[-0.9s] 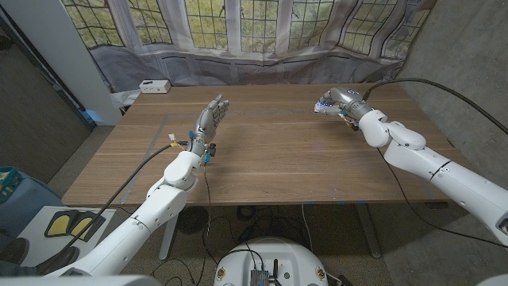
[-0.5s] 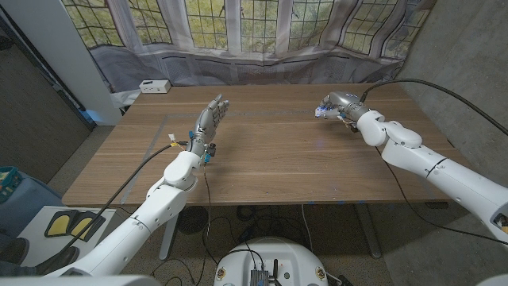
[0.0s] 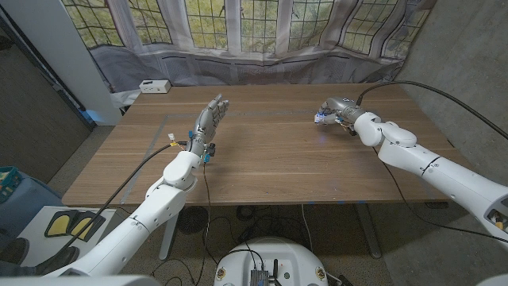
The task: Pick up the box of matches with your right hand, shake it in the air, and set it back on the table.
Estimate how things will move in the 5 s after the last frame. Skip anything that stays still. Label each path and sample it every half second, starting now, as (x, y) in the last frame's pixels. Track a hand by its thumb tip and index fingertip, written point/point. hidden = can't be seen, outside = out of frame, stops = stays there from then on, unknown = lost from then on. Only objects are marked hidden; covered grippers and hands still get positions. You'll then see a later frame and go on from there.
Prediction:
small white matchbox: (321, 118) (320, 123) (320, 127) (321, 129) stops
right robot hand: (318, 121)/(319, 114) (318, 127)/(318, 119) (317, 130)/(318, 122) (318, 131)/(318, 124) (318, 132)/(319, 125) (319, 133)/(319, 126) (319, 134)/(319, 126) (318, 134)/(318, 124) (315, 131)/(316, 119) (315, 124)/(316, 108) (315, 115)/(318, 97)

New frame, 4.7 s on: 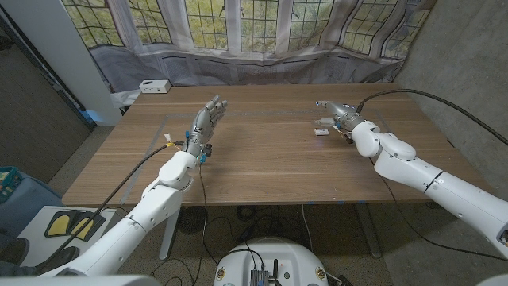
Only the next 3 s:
right robot hand: (315, 122)/(316, 103) (315, 110)/(319, 93) (314, 99)/(323, 83) (315, 89)/(326, 75) (324, 86)/(331, 75) (330, 93)/(334, 80) (331, 97)/(336, 84)

